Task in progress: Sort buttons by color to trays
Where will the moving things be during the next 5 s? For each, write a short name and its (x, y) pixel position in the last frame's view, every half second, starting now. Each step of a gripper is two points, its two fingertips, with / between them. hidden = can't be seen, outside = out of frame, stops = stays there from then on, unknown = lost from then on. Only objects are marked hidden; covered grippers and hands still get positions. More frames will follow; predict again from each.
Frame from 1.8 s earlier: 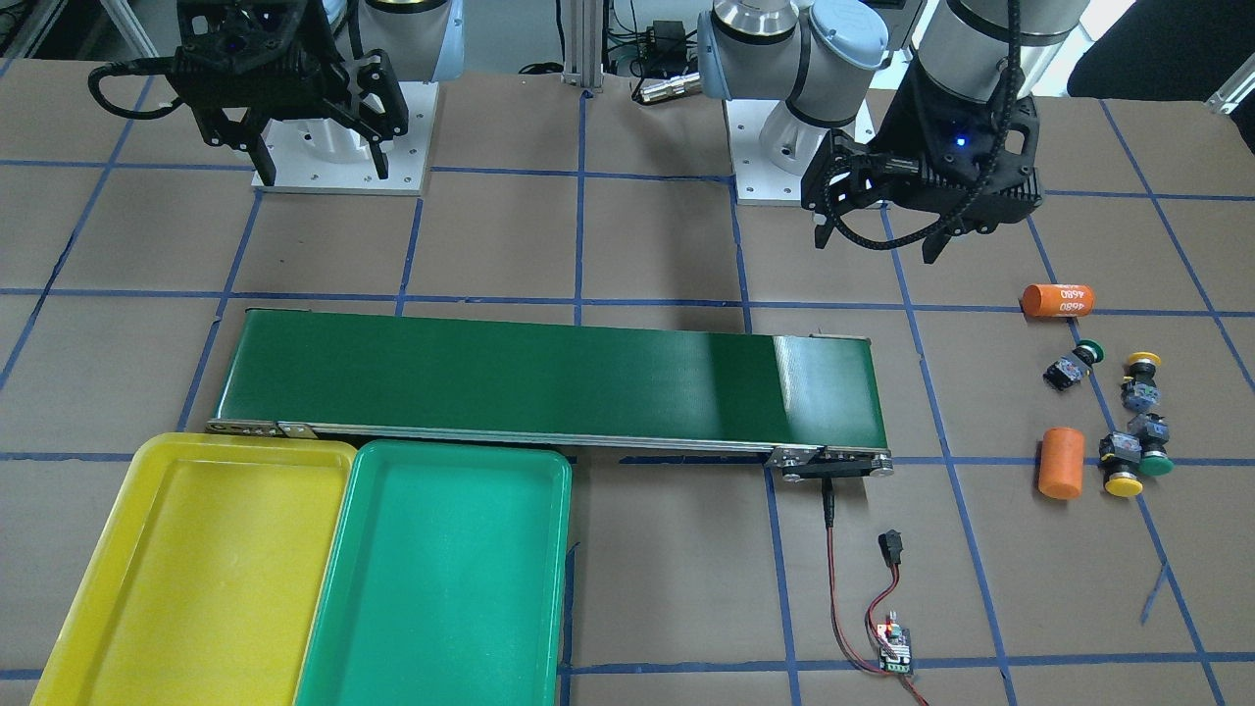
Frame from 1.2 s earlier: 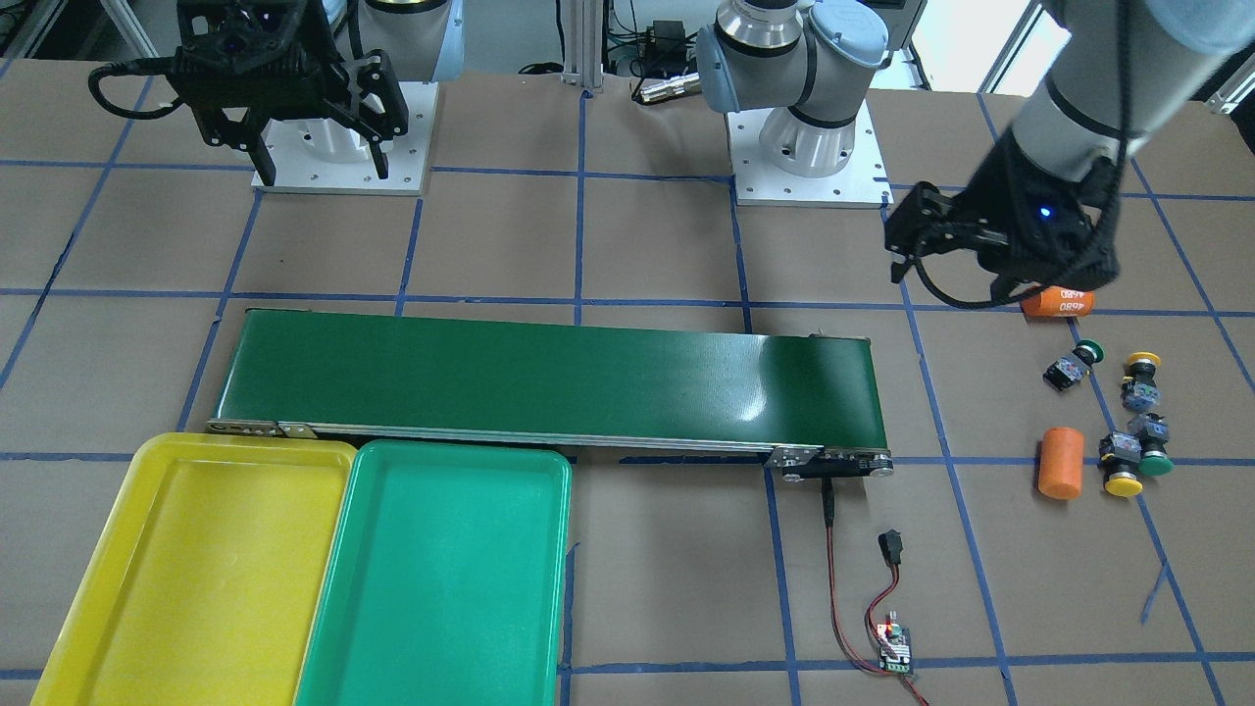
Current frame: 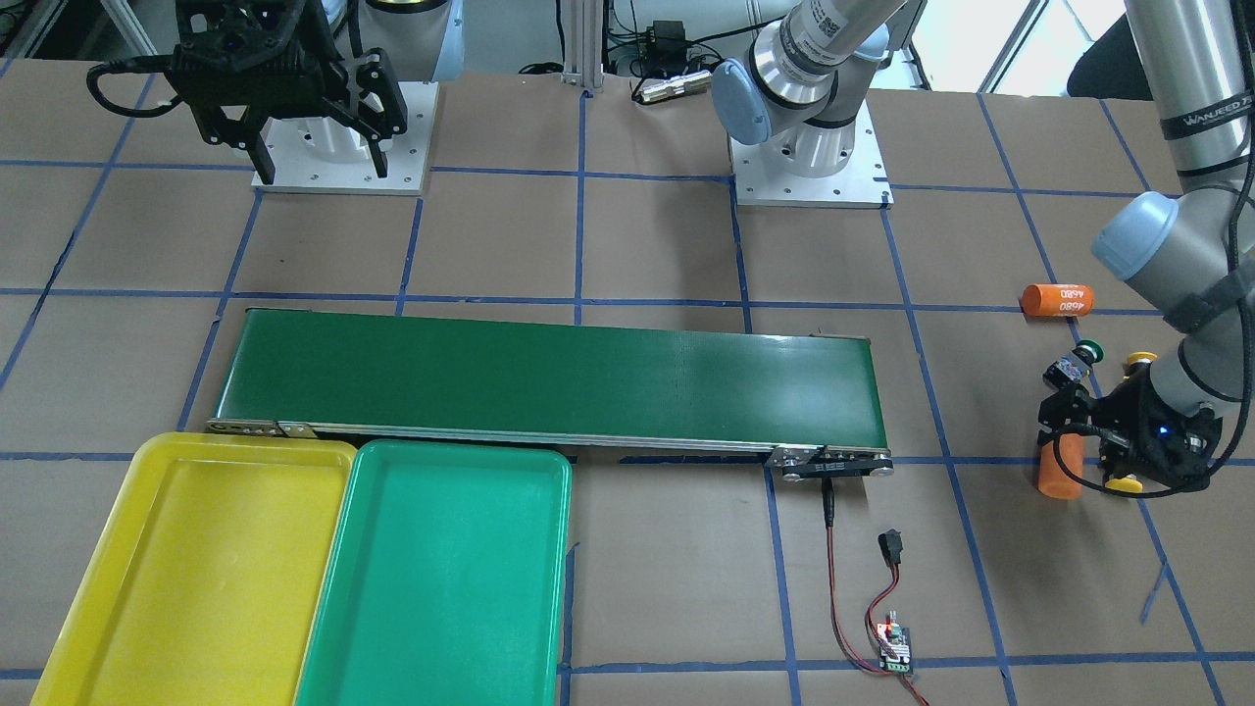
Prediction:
plain orange cylinder: (1061, 463) (1062, 463) (1062, 463) (1063, 463) (952, 415) (866, 381) (828, 378) (796, 376) (797, 384) (792, 387) (767, 373)
robot's left gripper: (1113, 470)/(1042, 440) (1107, 487)/(1040, 457) (1082, 477)/(1033, 456) (1067, 466)/(1031, 450) (955, 427)/(921, 403) (867, 387)/(838, 361) (820, 387)/(795, 361) (823, 395)/(788, 360) (881, 401)/(823, 357) (1043, 417)/(965, 389) (1145, 452)/(1068, 437)

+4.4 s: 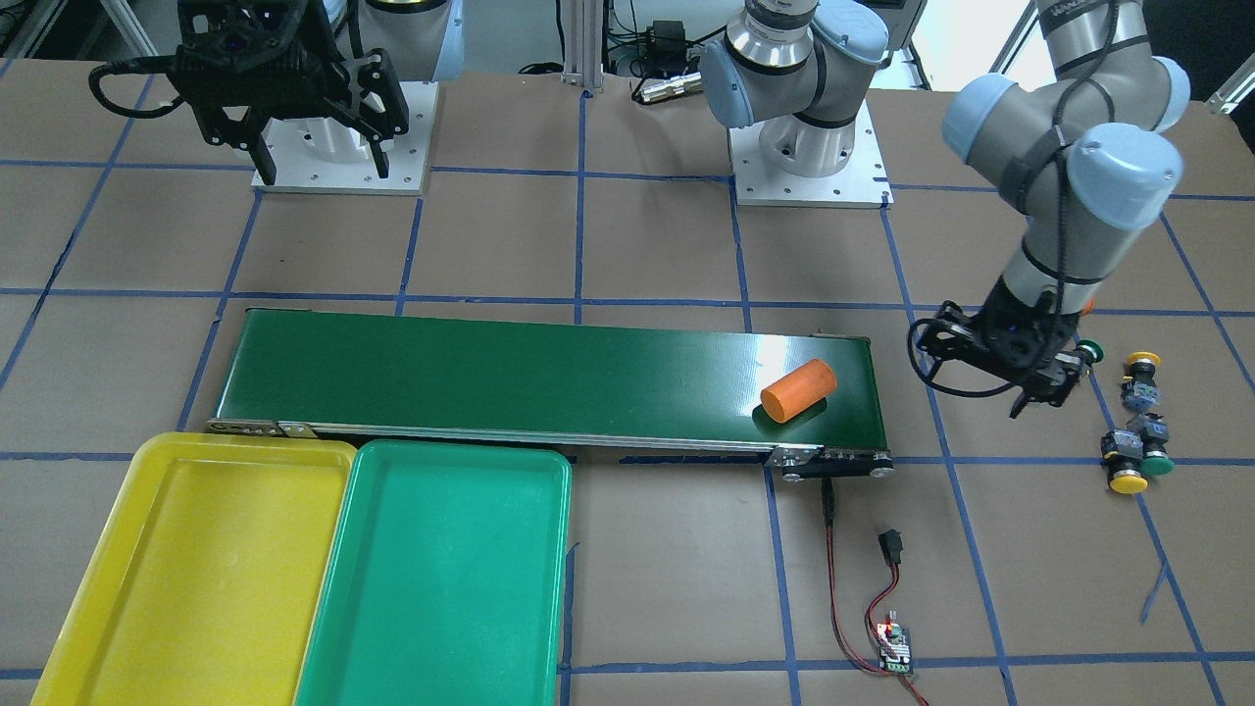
plain orange cylinder: (798, 390) (773, 376) (749, 363) (744, 371) (737, 376) (722, 374) (707, 371) (694, 371) (682, 370) (668, 369) (655, 369)
yellow push button: (1122, 465) (1122, 465) (1122, 465) (1124, 464) (1122, 461) (1103, 452) (1084, 442) (994, 420) (915, 405) (862, 396) (809, 387)
robot's left gripper: (1004, 412)/(930, 379) (1131, 442)/(1052, 424) (1162, 474)/(1093, 467) (1161, 485)/(1097, 482) (1139, 481)/(1098, 477) (1129, 470)/(1106, 467) (1106, 463)/(1081, 455) (981, 441)/(956, 426) (879, 406)/(854, 397) (828, 394)/(804, 391) (841, 397)/(788, 394)

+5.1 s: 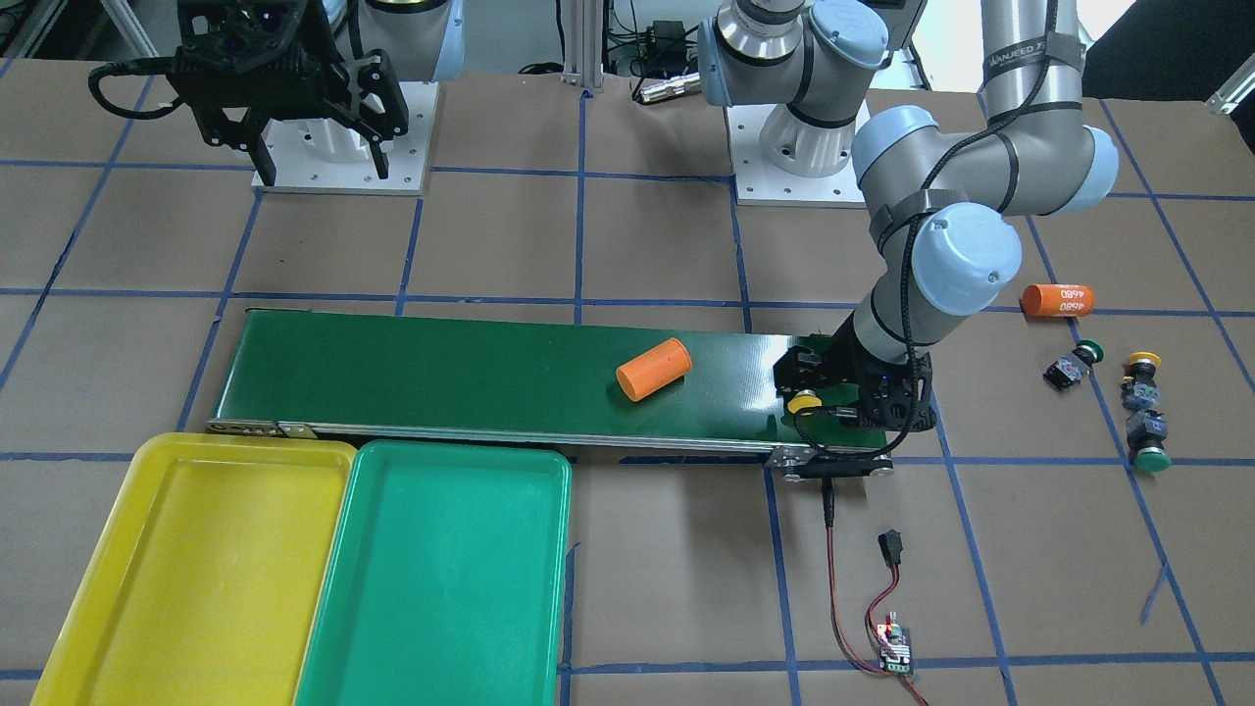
plain orange cylinder: (653, 369) (641, 369) (628, 369) (616, 368) (603, 367) (590, 366) (576, 365) (563, 365) (548, 365) (535, 364) (522, 363)
yellow push button: (802, 386) (789, 383) (776, 380) (763, 379) (750, 379) (737, 378) (723, 378) (710, 378) (695, 377) (683, 377) (671, 376)
green push button: (1073, 365) (1073, 365) (1073, 365) (1073, 365) (1073, 365) (1073, 365) (1073, 365) (1074, 370) (1070, 381) (952, 388) (848, 394)
robot's left gripper: (851, 398)/(790, 395) (955, 390)/(886, 395) (1067, 355)/(999, 342) (1105, 341)/(1039, 321) (1110, 366)/(1047, 345) (1101, 385)/(1040, 363) (1089, 392)/(1038, 373) (1078, 386)/(1050, 375) (1078, 418)/(1047, 406) (968, 443)/(934, 436) (855, 421)/(824, 423)

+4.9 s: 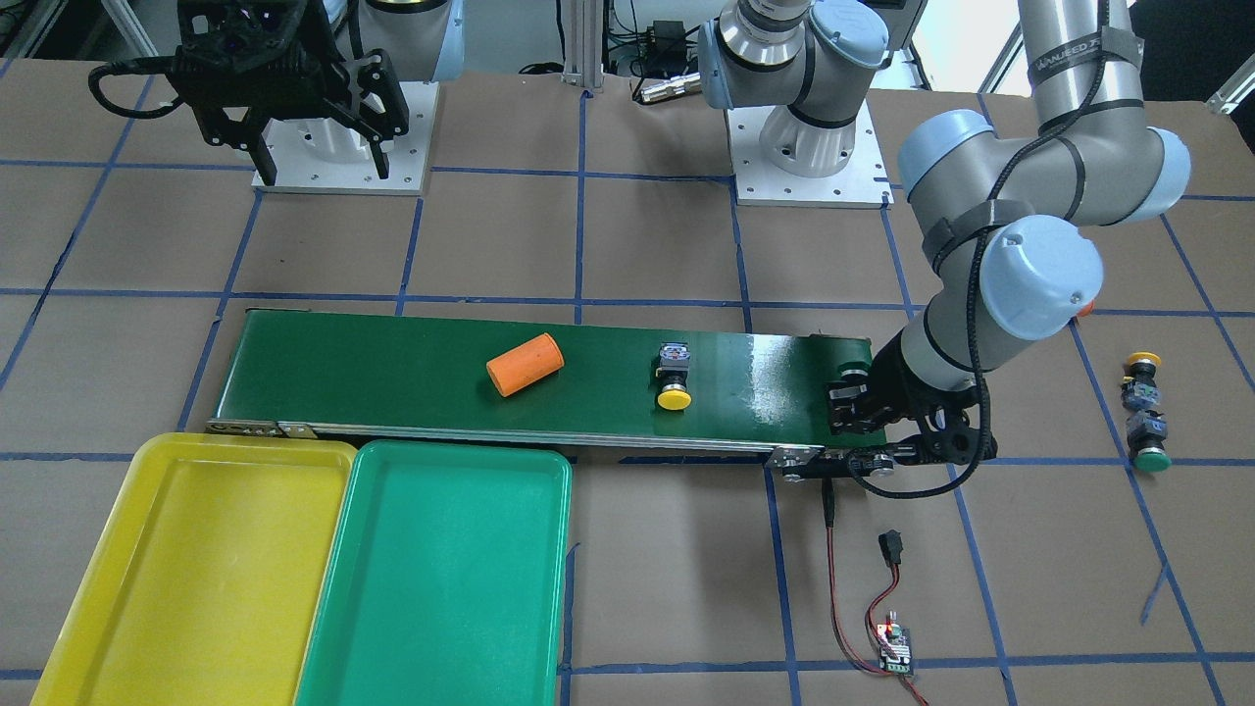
plain orange cylinder: (524, 363) (509, 363) (495, 363) (480, 362) (465, 361) (450, 359) (436, 358) (421, 358) (407, 357) (394, 357) (380, 357)
yellow push button: (673, 377) (658, 376) (644, 375) (629, 374) (614, 373) (599, 373) (585, 372) (572, 371) (558, 371) (545, 371) (531, 370)
green push button: (851, 394) (828, 393) (805, 393) (787, 391) (772, 390) (758, 389) (745, 388) (732, 388) (719, 388) (705, 387) (690, 386)
robot's left gripper: (865, 424)/(834, 426) (825, 411)/(796, 416) (870, 408)/(817, 418) (1022, 342)/(944, 339) (1091, 269)/(1025, 248) (1058, 292)/(996, 272) (1057, 323)/(989, 301) (1094, 303)/(1036, 265) (1089, 297)/(1048, 249) (1084, 317)/(1048, 269) (1081, 328)/(1046, 280)
robot's right gripper: (378, 173)/(274, 181) (379, 173)/(275, 181) (380, 172)/(277, 181) (378, 173)/(275, 181) (377, 173)/(274, 181) (379, 173)/(275, 181) (376, 172)/(273, 180) (378, 171)/(275, 180) (377, 172)/(273, 180) (376, 174)/(273, 182) (382, 198)/(281, 207)

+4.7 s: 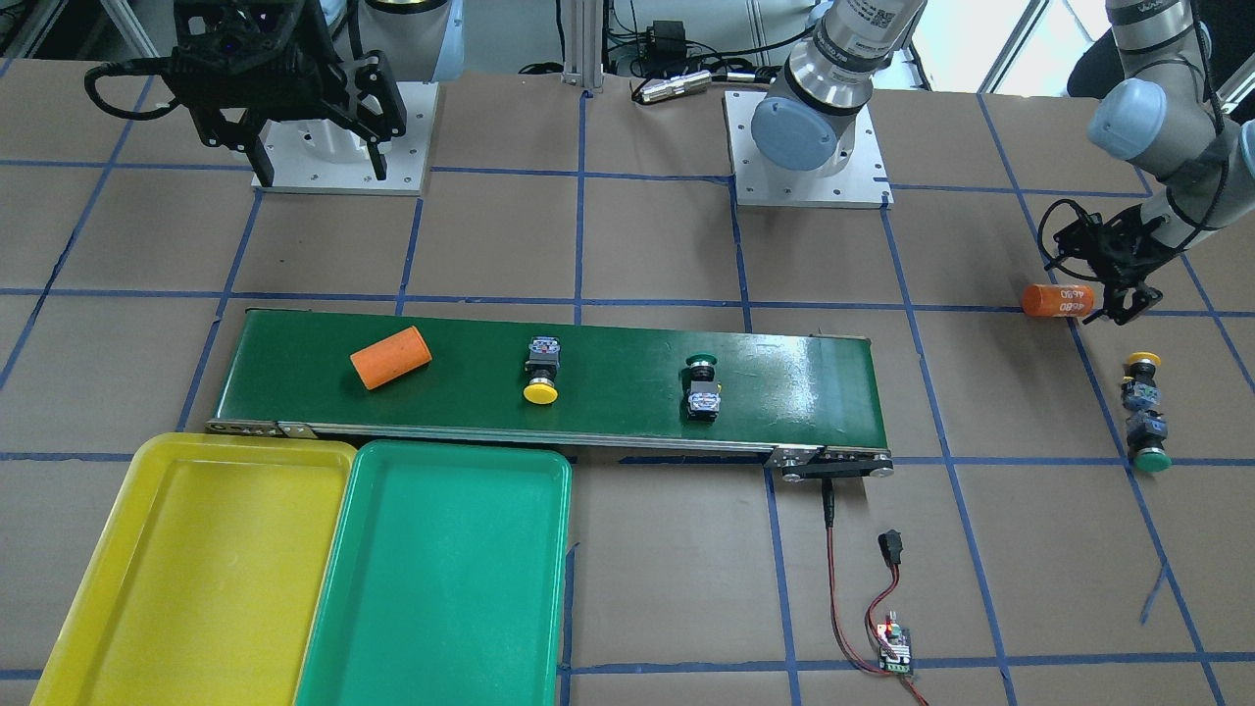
plain orange cylinder: (390, 357) (375, 358) (360, 358) (345, 359) (331, 361) (320, 364) (310, 369) (295, 367) (280, 366) (267, 365) (257, 367)
orange cylinder with white lettering: (1057, 300) (1054, 315) (1052, 330) (1049, 345) (950, 375) (884, 377) (821, 375) (804, 377) (789, 380) (773, 382) (760, 381)
yellow push button: (541, 371) (526, 370) (511, 369) (496, 369) (482, 367) (469, 367) (455, 367) (444, 366) (432, 365) (406, 377) (329, 427)
green push button: (700, 386) (686, 386) (671, 385) (657, 384) (643, 384) (630, 383) (618, 382) (604, 382) (589, 381) (575, 380) (562, 379)
robot's left gripper: (1082, 321)/(1047, 272) (1079, 333)/(1046, 287) (1072, 331)/(1052, 305) (1058, 361)/(1034, 334) (966, 399)/(941, 369) (868, 398)/(847, 367) (829, 396)/(811, 364) (836, 403)/(804, 348) (895, 410)/(845, 358) (1050, 432)/(976, 386) (1151, 433)/(1078, 402)
robot's right gripper: (375, 174)/(271, 182) (389, 231)/(291, 240) (414, 308)/(330, 316) (425, 324)/(346, 332) (428, 325)/(350, 331) (432, 328)/(354, 330) (445, 336)/(369, 337) (462, 340)/(389, 342) (463, 344)/(394, 345) (440, 350)/(407, 351) (394, 385)/(360, 385)

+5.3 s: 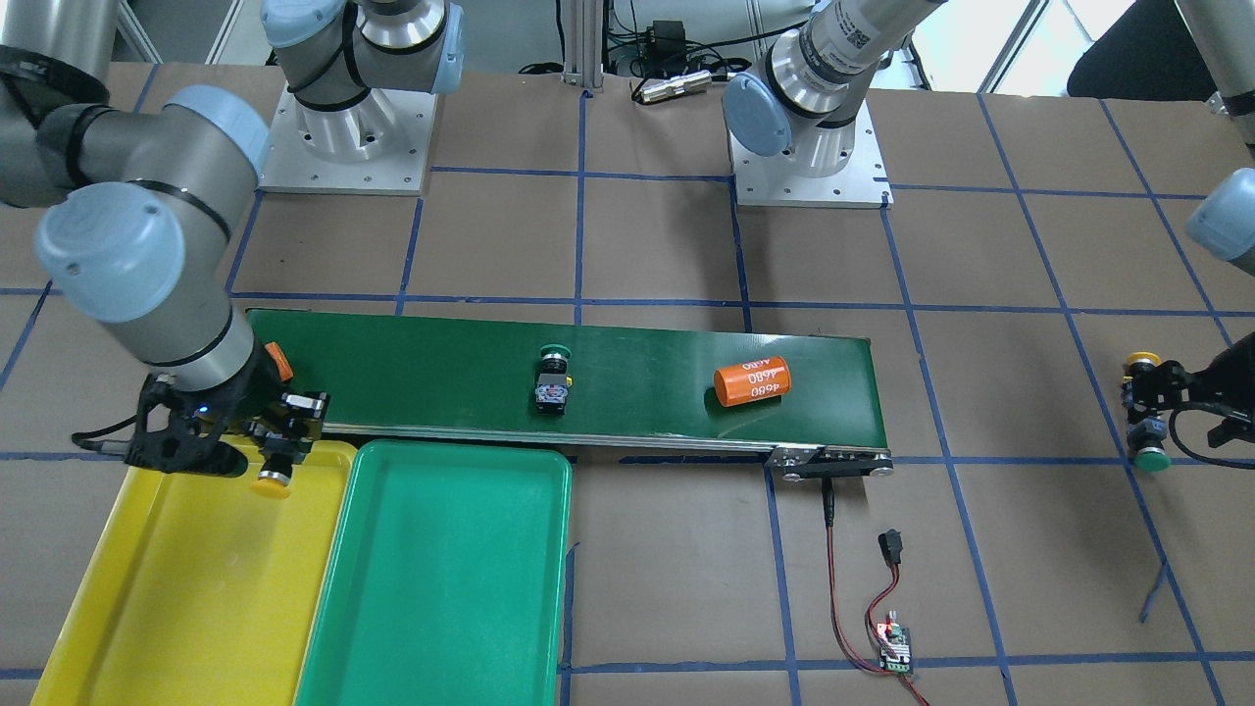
plain orange cylinder: (251, 369) (237, 377) (222, 385) (195, 372) (164, 355) (112, 359) (58, 367) (28, 369) (0, 371) stops
orange cylinder with white lettering: (751, 380) (738, 380) (724, 380) (710, 380) (696, 379) (683, 378) (671, 378) (656, 377) (640, 376) (625, 375) (612, 375)
yellow push button: (276, 461) (234, 483) (192, 506) (184, 510) stops
green push button: (553, 378) (539, 378) (524, 378) (510, 378) (496, 377) (482, 376) (469, 375) (454, 375) (438, 375) (422, 375) (408, 375)
green push button: (1149, 443) (1149, 443) (1149, 443) (1141, 437) (1131, 430) (1023, 405) (903, 377) (840, 385) (782, 392) (768, 393) (757, 394)
robot's left gripper: (1199, 441)/(1127, 418) (1208, 448)/(1139, 430) (1185, 446)/(1121, 430) (1154, 433)/(1126, 426) (1137, 422)/(1112, 415) (996, 386)/(971, 382) (880, 362)/(857, 359) (818, 373)/(794, 371) (809, 383)/(772, 379) (938, 393)/(869, 389) (1090, 395)/(1022, 383)
robot's right gripper: (310, 442)/(274, 440) (217, 477)/(176, 477) (220, 474)/(139, 473) (235, 454)/(148, 453) (267, 421)/(183, 419) (322, 372)/(243, 371) (365, 358)/(288, 353) (401, 350)/(326, 344) (407, 350)/(332, 345) (410, 358)/(335, 354) (413, 370)/(338, 366)

